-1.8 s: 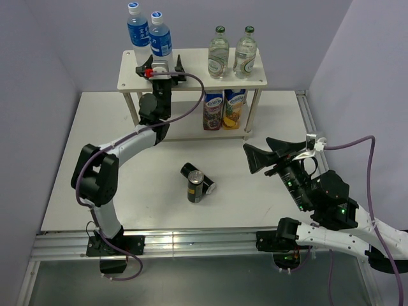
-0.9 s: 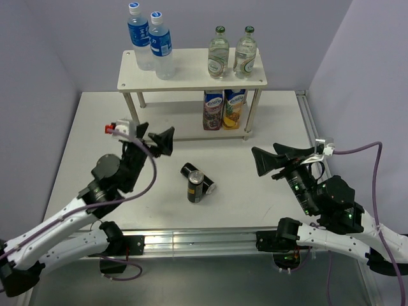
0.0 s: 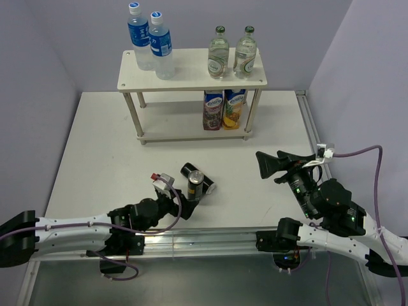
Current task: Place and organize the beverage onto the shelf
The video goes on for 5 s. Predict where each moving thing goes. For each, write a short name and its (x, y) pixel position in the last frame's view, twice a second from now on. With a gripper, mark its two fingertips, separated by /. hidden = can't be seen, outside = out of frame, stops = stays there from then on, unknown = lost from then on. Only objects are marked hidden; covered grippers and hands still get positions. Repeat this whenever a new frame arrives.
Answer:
black and yellow can: (195, 187) (195, 187) (192, 187) (185, 183) hidden hidden hidden hidden (157, 118) stops
black and yellow can: (198, 178) (198, 178) (200, 178) (205, 173) stops
robot's left gripper: (181, 190)/(198, 199) (182, 184)/(201, 192) (190, 178)/(202, 183) (184, 173)/(196, 178) (163, 134)/(177, 135) (152, 113)/(165, 112) (150, 111)/(163, 110) (147, 108)/(166, 107) (143, 111)/(165, 109) (139, 114)/(161, 110) (140, 119)/(163, 116)
robot's right gripper: (256, 150)/(276, 150) (255, 152)/(275, 151) (257, 152)/(278, 152) (256, 154)/(276, 154) (244, 158)/(265, 157) stops

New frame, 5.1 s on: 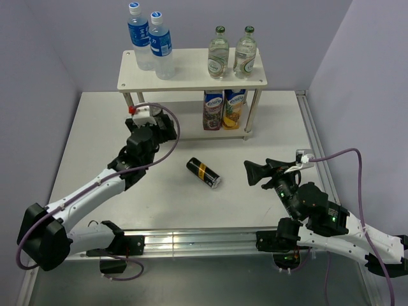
black and yellow can: (203, 173) (203, 173) (203, 173) (202, 173) (200, 173) (196, 174) (183, 156) hidden hidden (167, 119) (167, 119)
robot's left gripper: (149, 123)/(171, 120) (182, 171)/(203, 165) (191, 177)/(211, 168) (194, 176)/(213, 167) (189, 174)/(202, 166) (189, 172)/(201, 166) (176, 149)/(190, 146) (165, 123)/(179, 120) (156, 115)/(169, 111) (159, 117)/(172, 113) (160, 117)/(173, 113)
robot's right gripper: (245, 160)/(265, 158) (250, 160)/(268, 159) (254, 162)/(271, 161) (257, 163)/(274, 163) (255, 165)/(272, 164) (254, 165)/(272, 164) (252, 163)/(270, 162) (246, 161)/(265, 160) (243, 160)/(263, 159) stops

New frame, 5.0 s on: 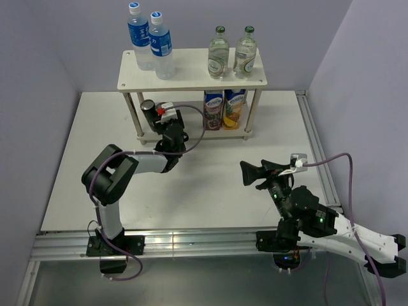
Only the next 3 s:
black and yellow can: (166, 119) (171, 119) (175, 120) stops
robot's left gripper: (160, 117)/(173, 113) (164, 118)/(177, 114) (169, 126)/(187, 123) (168, 137)/(189, 132) (160, 141)/(184, 138) (121, 138)/(148, 134) (125, 139)/(152, 138)
robot's right gripper: (241, 160)/(261, 159) (246, 161)/(264, 161) (247, 163)/(266, 163) (248, 164)/(266, 164) (254, 146)/(275, 147) (255, 140)/(280, 140) (256, 139)/(281, 139)

